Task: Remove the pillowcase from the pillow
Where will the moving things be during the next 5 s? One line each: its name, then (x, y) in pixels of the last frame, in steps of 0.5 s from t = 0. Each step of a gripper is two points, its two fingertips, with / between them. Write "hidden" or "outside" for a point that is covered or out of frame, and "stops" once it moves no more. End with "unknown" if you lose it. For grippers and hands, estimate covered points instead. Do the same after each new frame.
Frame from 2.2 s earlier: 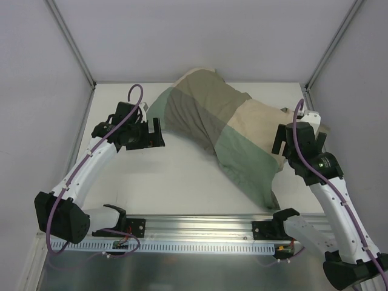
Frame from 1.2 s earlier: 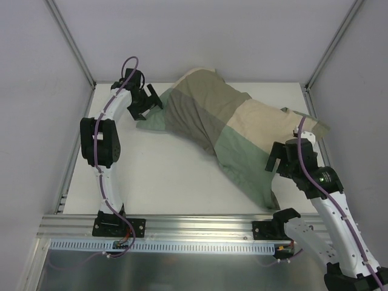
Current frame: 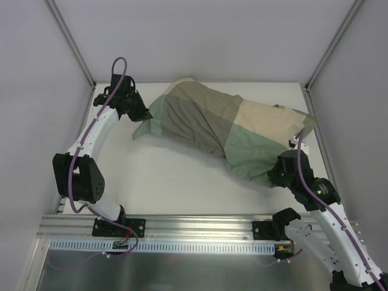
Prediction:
patchwork pillowcase with blue back: (229, 127) (219, 131) (204, 169) (182, 142) (181, 130) (179, 132) (171, 142) (170, 142) (172, 143) (174, 147) (170, 144)
white pillow: hidden hidden hidden (181, 141) (181, 130) (179, 132) (172, 140) stops
robot's left gripper: (151, 116)/(152, 116) (132, 94)/(132, 94) (96, 101)/(96, 100) (116, 103)/(132, 88) (151, 104)/(166, 96) (174, 115)/(190, 111) (201, 126)/(219, 128) (213, 133)/(218, 134) (187, 123)/(187, 123) (166, 122)/(180, 119) (185, 105)/(202, 105)
robot's right gripper: (270, 173)/(270, 173) (310, 120)/(310, 120) (318, 125)/(318, 125) (258, 106)/(276, 115) (246, 123)/(264, 129) (234, 137)/(234, 137) (238, 152)/(255, 156) (232, 142)/(248, 146) (262, 136)/(262, 136) (256, 147)/(256, 147) (255, 147)/(255, 147)

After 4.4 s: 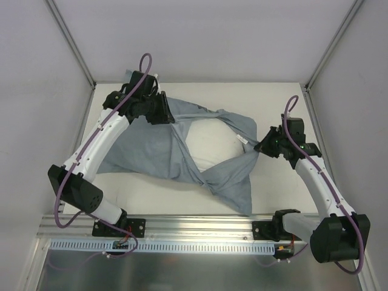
patchwork pillowcase with blue back: (175, 147) (171, 145) (169, 144) (169, 144) (169, 145) (173, 147) (175, 151) (177, 155) stops
white pillow: (176, 143) (174, 142) (173, 142) (173, 142) (172, 142) (175, 144) (175, 148) (177, 151) stops
robot's left gripper: (169, 121)/(173, 120) (180, 107)/(197, 107) (213, 128)/(234, 134) (210, 135)/(231, 142) (217, 143)/(218, 144) (219, 149)/(220, 149) (209, 148)/(211, 148) (204, 136)/(204, 136) (237, 150)/(242, 152) (218, 153)/(239, 159) (220, 158)/(229, 161)
robot's right gripper: (256, 147)/(256, 147) (255, 146)/(255, 146) (255, 148)/(255, 148) (255, 148)/(255, 148) (244, 151)/(249, 152) (239, 139)/(239, 140) (252, 134)/(252, 134) (249, 147)/(249, 147) (249, 144)/(249, 144) (251, 152)/(251, 152) (256, 156)/(256, 156)

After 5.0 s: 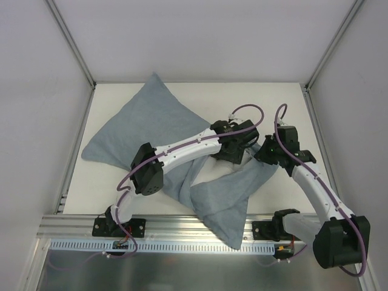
patchwork pillowcase with blue back: (176, 158) (176, 155) (175, 153) (174, 153) (182, 153) (182, 153) (181, 153) (182, 153) (182, 152) (180, 154) (178, 156)
white pillow: (177, 154) (178, 151) (176, 150) (176, 149) (182, 149) (183, 149) (183, 150) (184, 150) (184, 149) (181, 151) (179, 153)
robot's left gripper: (218, 157)/(233, 162) (219, 160)/(220, 160) (217, 159)/(218, 159) (216, 154)/(218, 154) (214, 156)/(215, 155) (241, 144)/(250, 145) (225, 153)/(247, 158) (235, 160)/(236, 160) (231, 151)/(232, 151) (231, 151)/(232, 151) (221, 125)/(221, 125)
robot's right gripper: (256, 156)/(256, 156) (253, 161)/(268, 165) (233, 153)/(249, 157) (245, 169)/(245, 169) (257, 145)/(257, 145) (255, 152)/(255, 152) (256, 162)/(256, 162) (256, 162)/(256, 162) (259, 145)/(259, 145) (250, 148)/(250, 148) (243, 153)/(253, 163)

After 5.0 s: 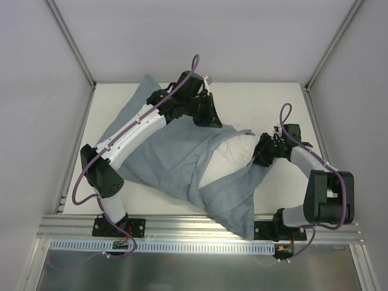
patchwork pillowcase with blue back: (178, 156) (173, 155) (173, 155) (174, 154) (171, 150) (158, 142) (154, 140) (154, 137) (158, 143) (163, 145) (166, 143)
white pillow: (179, 153) (175, 152) (175, 152) (176, 150) (172, 146) (158, 136) (155, 134) (160, 133) (172, 144) (173, 146) (176, 143)
robot's left gripper: (223, 127)/(223, 127) (231, 147)/(235, 148) (225, 152)/(245, 163) (231, 154)/(231, 154) (227, 141)/(227, 141) (211, 126)/(212, 126) (198, 114)/(199, 114) (194, 105)/(195, 105) (223, 127)/(242, 123) (172, 112)/(194, 109) (162, 138)/(163, 138)
robot's right gripper: (243, 153)/(250, 160) (253, 157)/(268, 166) (258, 174)/(273, 185) (252, 174)/(265, 186) (222, 171)/(231, 176) (226, 175)/(226, 176) (230, 189)/(230, 189) (226, 173)/(226, 173) (243, 155)/(259, 162) (230, 152)/(247, 156) (224, 148)/(224, 148)

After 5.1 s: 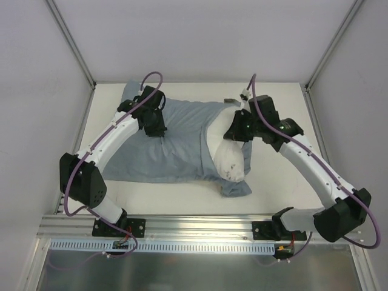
patchwork pillowcase with blue back: (166, 142) (172, 156) (180, 163) (183, 158) (187, 151) (181, 153) (181, 162) (181, 163) (179, 160) (181, 155) (199, 156)
white pillow: (176, 142) (225, 148) (230, 154) (230, 145) (239, 139) (241, 146) (231, 155) (230, 155) (224, 149) (225, 145) (246, 146)
robot's left gripper: (161, 135)/(162, 135) (137, 122)/(138, 122) (134, 151)/(154, 142) (158, 170)/(158, 170) (122, 136)/(122, 135) (110, 132)/(110, 131) (132, 139)/(150, 132) (154, 181)/(172, 180) (151, 194)/(169, 189) (154, 181)/(154, 181) (118, 130)/(119, 130)
robot's right gripper: (226, 136)/(226, 136) (275, 139)/(275, 139) (280, 148)/(280, 148) (271, 133)/(271, 133) (306, 122)/(307, 122) (292, 133)/(292, 133) (274, 133)/(290, 145) (257, 170)/(276, 179) (255, 169)/(255, 169) (256, 157)/(257, 157) (293, 125)/(294, 125)

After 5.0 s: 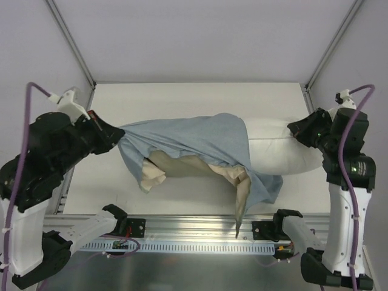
patchwork pillowcase with blue back: (200, 156) (191, 154) (193, 139) (198, 130) (196, 131) (190, 135) (188, 144) (188, 150) (189, 150) (172, 154) (158, 149)
white pillow: (247, 146) (236, 145) (236, 141) (238, 142) (233, 141) (237, 144) (248, 149) (244, 151) (244, 152) (237, 147) (236, 141)
robot's left gripper: (122, 130)/(122, 130) (123, 124)/(124, 124) (131, 104)/(151, 95) (148, 113)/(168, 107) (172, 123)/(173, 123) (123, 113)/(123, 113) (107, 128)/(107, 127) (129, 122)/(151, 113) (197, 126)/(219, 129) (177, 121)/(178, 121) (123, 115)/(124, 114)
robot's right gripper: (292, 125)/(292, 125) (284, 121)/(284, 121) (268, 95)/(286, 106) (261, 129)/(281, 137) (262, 138)/(262, 138) (276, 131)/(276, 132) (286, 128)/(286, 128) (270, 122)/(290, 133) (262, 142)/(282, 151) (263, 140)/(263, 140) (275, 132)/(275, 132)

